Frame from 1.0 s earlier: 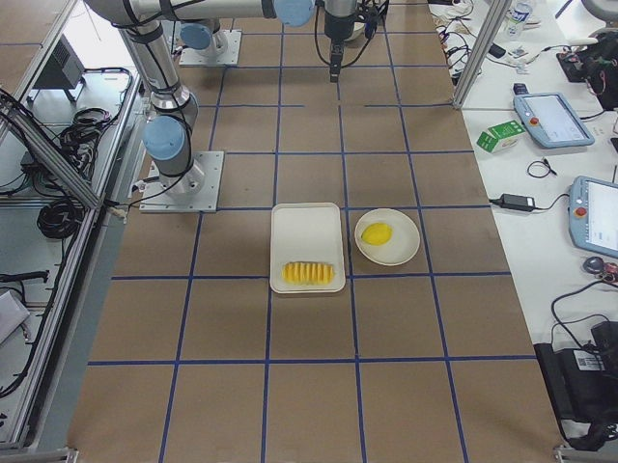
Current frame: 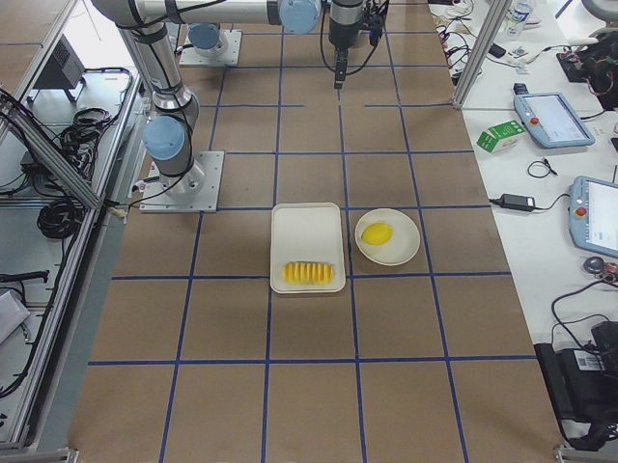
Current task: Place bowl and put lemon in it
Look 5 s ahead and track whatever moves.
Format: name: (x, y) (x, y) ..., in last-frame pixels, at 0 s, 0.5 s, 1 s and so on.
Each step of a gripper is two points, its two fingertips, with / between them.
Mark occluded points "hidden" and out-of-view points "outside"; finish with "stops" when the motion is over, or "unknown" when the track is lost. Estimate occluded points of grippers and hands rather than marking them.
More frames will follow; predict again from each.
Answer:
yellow lemon: (377, 233) (377, 233) (377, 233) (377, 233) (377, 233) (377, 233) (377, 230) (377, 216) (377, 172) (373, 133) (366, 108)
small white bowl: (348, 26) (348, 26) (348, 26) (348, 26) (348, 26) (347, 25) (349, 43) (351, 68) hidden hidden hidden
right gripper: (338, 89)/(338, 81) (356, 138)/(355, 129) (373, 187)/(372, 177) (383, 220)/(382, 209) (387, 240)/(385, 227) (385, 247)/(383, 233) (384, 242)/(383, 231) (385, 227)/(383, 216) (383, 181)/(382, 171) (378, 141)/(378, 132) (370, 115)/(369, 107)
left gripper: outside outside (343, 21)/(343, 15) (343, 21)/(343, 16) (345, 20)/(345, 16) (346, 17)/(346, 14) (346, 33)/(346, 29) (346, 59)/(346, 54) (339, 72)/(339, 67) (335, 77)/(335, 72) outside

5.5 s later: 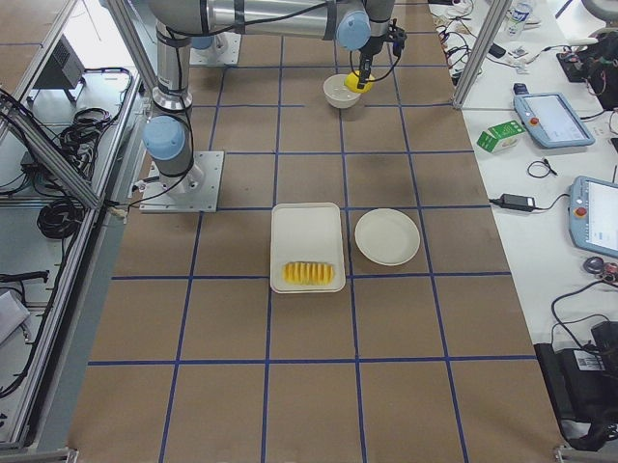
yellow lemon: (358, 82) (357, 76) (355, 79) (353, 83) (351, 86) (348, 90) (345, 93) stops
right gripper: (361, 89)/(361, 81) (357, 83)/(357, 75) (355, 85)/(355, 77) (353, 89)/(353, 81) (351, 92)/(351, 84) (349, 94)/(349, 86) (348, 95)/(348, 87) (352, 89)/(352, 80) (357, 100)/(356, 91) (352, 98)/(352, 90) (344, 91)/(344, 83)

